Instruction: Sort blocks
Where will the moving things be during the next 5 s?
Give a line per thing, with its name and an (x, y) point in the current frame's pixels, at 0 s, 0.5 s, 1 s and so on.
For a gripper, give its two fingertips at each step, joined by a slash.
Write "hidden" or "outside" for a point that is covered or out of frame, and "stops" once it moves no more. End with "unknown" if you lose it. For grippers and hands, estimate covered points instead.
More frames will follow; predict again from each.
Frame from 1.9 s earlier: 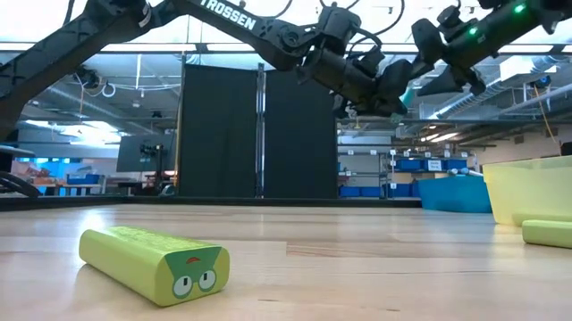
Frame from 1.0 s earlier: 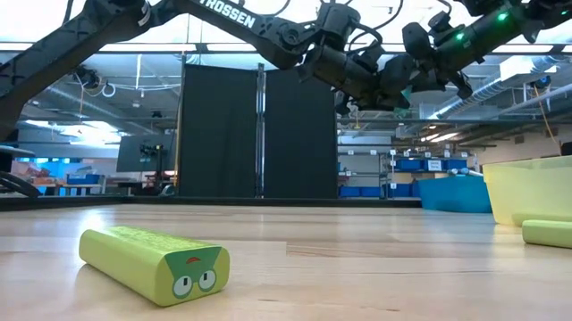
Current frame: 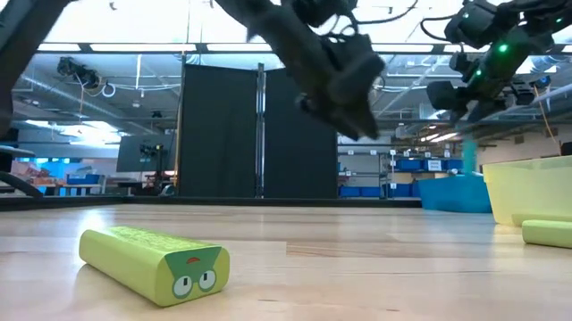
light green block: (550, 234) (550, 234) (550, 234) (550, 234) (550, 234) (550, 234) (551, 234) (556, 234) (519, 129) (491, 50) hidden
robot's left gripper: (359, 139)/(376, 139) (296, 145)/(304, 145) (263, 146)/(255, 146) (228, 117)/(203, 99) (286, 39)/outside (284, 29)/outside (289, 23)/outside (289, 23)/outside (289, 24)/outside (252, 70)/(223, 17) (163, 201)/(53, 190)
robot's right gripper: (453, 124)/(469, 123) (401, 98)/(423, 109) (389, 28)/(390, 58) outside/(390, 41) (508, 83)/(472, 111) outside/(552, 184) outside/(568, 234) outside (556, 227)/(539, 222) (510, 81)/(512, 81) outside

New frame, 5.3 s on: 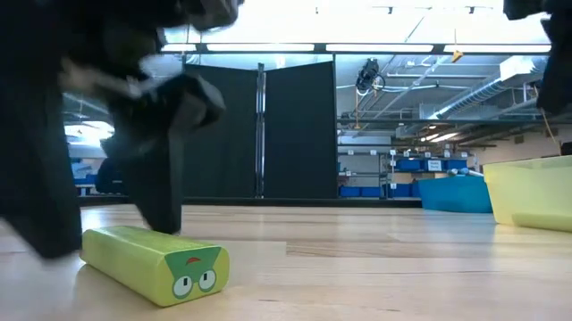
green block with cartoon face: (154, 265) (263, 197) (444, 83) (511, 122) (565, 153) hidden hidden hidden hidden hidden hidden
robot's left gripper: (166, 230)/(61, 247) (196, 260)/(169, 272) (432, 91)/(444, 87) (542, 77)/(563, 68) (528, 94)/outside outside outside outside outside outside outside
robot's right gripper: (551, 111)/(563, 112) outside/(505, 31) outside outside outside outside outside outside outside outside outside

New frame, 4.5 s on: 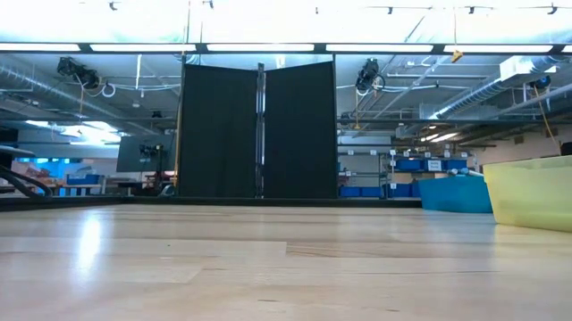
teal block: hidden hidden hidden (390, 43) (421, 103) (451, 163) hidden hidden hidden hidden hidden
robot's left gripper: outside outside outside outside outside outside outside (8, 101)/outside outside outside outside
robot's right gripper: outside outside (459, 19)/(477, 33) (373, 29)/(383, 30) (415, 125)/(424, 122) (443, 168)/(453, 165) (427, 137)/(455, 134) (413, 13)/(419, 41) outside/(423, 34) outside/(456, 48) outside/(445, 27)

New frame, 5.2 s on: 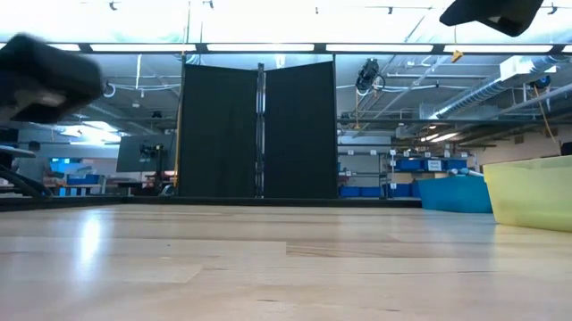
robot's right gripper: outside/(443, 24) outside/(441, 19) outside/(441, 18) outside/(445, 16) outside/(527, 47) outside outside outside outside outside outside

